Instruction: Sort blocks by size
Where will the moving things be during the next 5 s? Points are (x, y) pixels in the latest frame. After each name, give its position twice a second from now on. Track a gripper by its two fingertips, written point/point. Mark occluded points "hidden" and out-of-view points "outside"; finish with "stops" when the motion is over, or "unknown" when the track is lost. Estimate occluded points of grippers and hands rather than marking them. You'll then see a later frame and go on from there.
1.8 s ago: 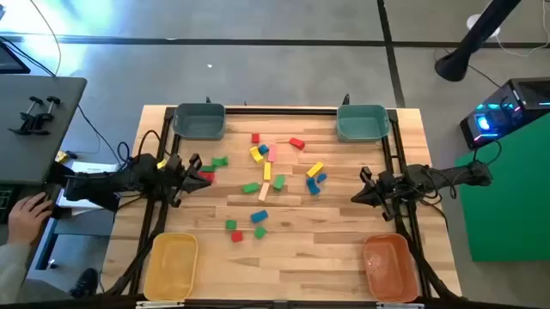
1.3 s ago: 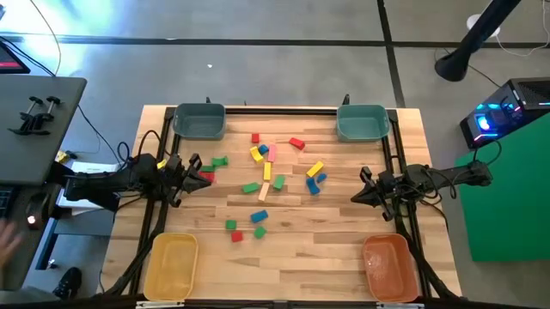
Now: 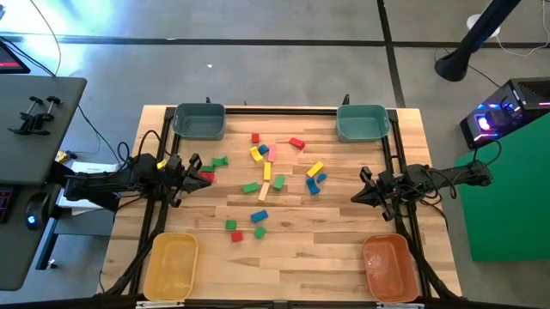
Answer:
robot's left gripper: (211, 184)/(211, 184) (204, 168)/(204, 168) (172, 160)/(172, 160) (238, 150)/(238, 150) (256, 170)/(257, 171) (239, 187)/(245, 196) (242, 182)/(251, 193) (248, 185)/(253, 193) (243, 162)/(246, 166) (208, 114)/(213, 116) (197, 122)/(203, 124)

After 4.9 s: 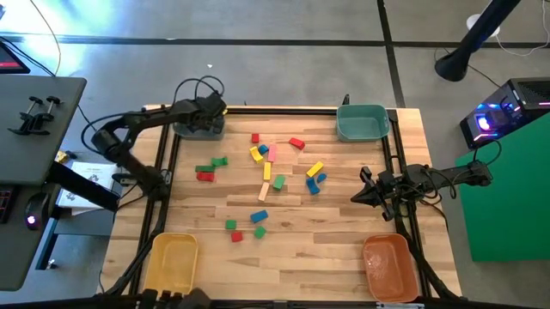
long yellow block: (315, 169) (315, 169) (315, 169) (315, 169) (315, 169) (315, 169) (315, 169) (315, 169) (312, 169) hidden (362, 124)
robot's left gripper: (197, 121)/(202, 123) (196, 124)/(205, 127) (201, 117)/(211, 120) (246, 124)/(252, 135) (263, 154)/(268, 165) (270, 137)/(273, 148) (272, 136)/(277, 146) (274, 143)/(278, 153) (276, 151)/(279, 162) (268, 136)/(274, 146) (268, 137)/(274, 147)
robot's right gripper: (351, 200)/(351, 200) (351, 200)/(351, 200) (351, 200)/(351, 200) (351, 200)/(351, 200) (361, 173)/(361, 173) (350, 148)/(350, 148) (323, 160)/(323, 155) (314, 173)/(311, 163) (314, 174)/(311, 166) (323, 143)/(325, 138) (359, 123)/(363, 120)

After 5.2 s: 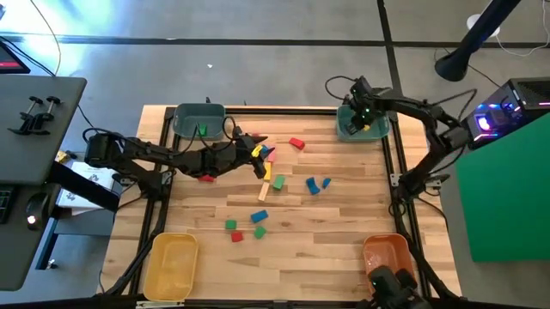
blue arch block: (313, 185) (313, 185) (313, 185) (313, 185) (313, 185) (313, 185) (310, 184) (313, 202) hidden hidden hidden
robot's left gripper: (268, 138)/(274, 148) (269, 143)/(275, 152) (273, 159)/(277, 170) (269, 171)/(274, 182) (268, 174)/(273, 185) (268, 177)/(272, 189) (268, 177)/(272, 188) (268, 181)/(272, 193) stops
robot's right gripper: (357, 126)/(360, 124) (354, 127)/(362, 120) (340, 129)/(349, 123) (310, 180)/(316, 172) (306, 188)/(313, 177) (308, 196)/(318, 186) (311, 191)/(316, 186) (317, 213)/(320, 206) (388, 278)/(394, 273) (385, 270)/(392, 266) (390, 269)/(403, 259)

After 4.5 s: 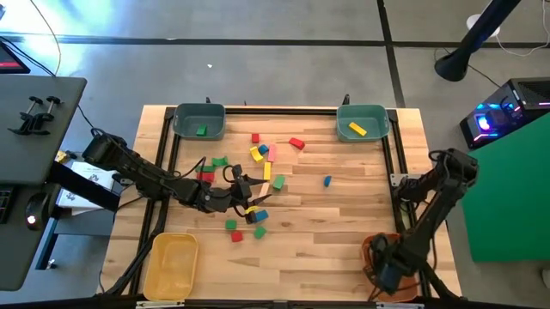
blue half-round block: (327, 181) (327, 181) (327, 181) (327, 181) (327, 181) (328, 183) hidden hidden hidden (294, 199) hidden
robot's left gripper: (268, 183)/(271, 194) (268, 183)/(272, 194) (278, 171)/(283, 181) (320, 181)/(325, 192) (326, 174)/(331, 184) (329, 175)/(333, 185) (329, 181)/(332, 190) (330, 184)/(332, 189) (322, 180)/(324, 186) (301, 189)/(302, 196) (236, 241)/(237, 249)
robot's right gripper: (385, 270)/(392, 266) (390, 269)/(403, 259) (343, 227)/(353, 211) (332, 210)/(343, 194) (332, 213)/(343, 197) (331, 214)/(342, 198) (331, 215)/(341, 199) (330, 216)/(341, 199) (330, 217)/(341, 200) (331, 215)/(341, 198) (325, 207)/(336, 191)

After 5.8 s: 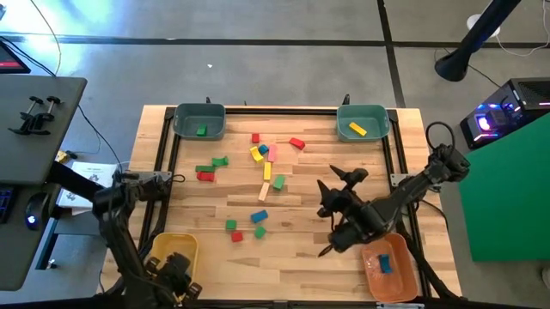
robot's left gripper: (179, 270)/(185, 274) (171, 262)/(180, 267) (175, 239)/(185, 246) (218, 168)/(227, 176) (208, 141)/(213, 145) (216, 132)/(220, 138) (210, 128)/(215, 133) (228, 166)/(232, 172) (234, 194)/(237, 200) (251, 214)/(252, 224) (255, 211)/(259, 225)
robot's right gripper: (319, 178)/(330, 164) (319, 172)/(330, 159) (306, 177)/(314, 162) (266, 186)/(265, 170) (267, 168)/(266, 152) (258, 149)/(259, 133) (255, 147)/(258, 133) (264, 196)/(266, 180) (278, 200)/(283, 183) (285, 203)/(291, 187) (284, 202)/(291, 185)

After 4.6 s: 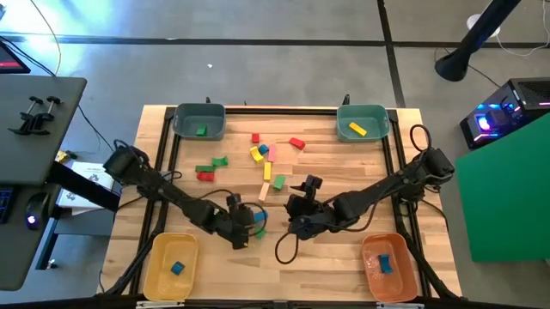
blue rectangular block: (259, 216) (257, 215) (256, 213) (236, 175) hidden hidden hidden hidden hidden hidden hidden
robot's left gripper: (252, 215)/(253, 227) (255, 211)/(260, 225) (255, 210)/(259, 218) (234, 179)/(238, 184) (202, 122)/(206, 126) (194, 120)/(199, 123) (195, 127)/(199, 131) (201, 127)/(206, 132) (199, 119)/(207, 126) (207, 104)/(216, 112) (232, 113)/(240, 122)
robot's right gripper: (285, 202)/(291, 186) (284, 202)/(291, 185) (284, 202)/(291, 186) (299, 198)/(307, 182) (304, 191)/(313, 175) (303, 189)/(312, 174) (303, 190)/(312, 174) (303, 194)/(312, 178) (303, 194)/(311, 179) (292, 172)/(299, 158) (267, 153)/(275, 142)

